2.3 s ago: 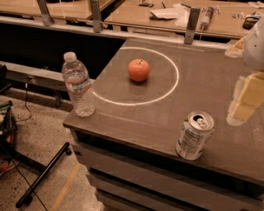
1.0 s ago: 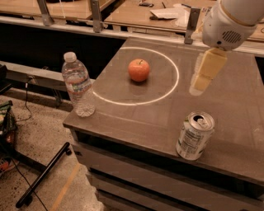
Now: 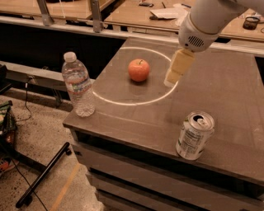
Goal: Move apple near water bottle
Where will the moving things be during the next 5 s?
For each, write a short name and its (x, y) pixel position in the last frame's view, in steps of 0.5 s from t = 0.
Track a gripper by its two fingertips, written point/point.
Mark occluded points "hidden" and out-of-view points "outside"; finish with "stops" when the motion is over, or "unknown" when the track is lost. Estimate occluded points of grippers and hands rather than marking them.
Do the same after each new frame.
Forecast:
red apple: (139, 70) (139, 70) (139, 70) (139, 70) (139, 70) (136, 72) (135, 72) (139, 71) (148, 69) (155, 68) (158, 70)
robot gripper: (168, 84)/(180, 36) (153, 83)/(167, 39) (138, 81)/(155, 42) (124, 81)/(143, 47) (115, 82)/(134, 52) (118, 79)/(132, 57) (120, 77)/(132, 59) (124, 76)/(135, 58) (134, 74)/(144, 55) (140, 73)/(149, 54) (143, 75)/(151, 56)

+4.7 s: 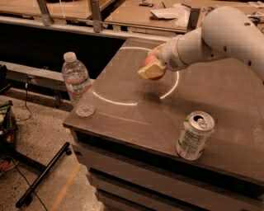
red apple: (155, 68) (159, 73) (164, 80) (160, 82) (143, 94) (125, 105) (114, 109) (116, 105) (116, 105) (113, 110) (107, 116)
robot gripper: (140, 73)/(149, 54) (144, 79)/(152, 58) (148, 91)/(156, 66) (145, 93)/(151, 67) (129, 108)/(130, 78) (113, 122)/(109, 89) (104, 127)/(96, 94) (105, 124)/(99, 91) (104, 122)/(100, 91) (105, 129)/(98, 89) (109, 145)/(97, 77)

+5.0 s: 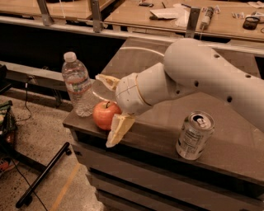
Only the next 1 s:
robot gripper: (109, 145)/(97, 77) (112, 144)/(101, 76) (122, 141)/(115, 73)

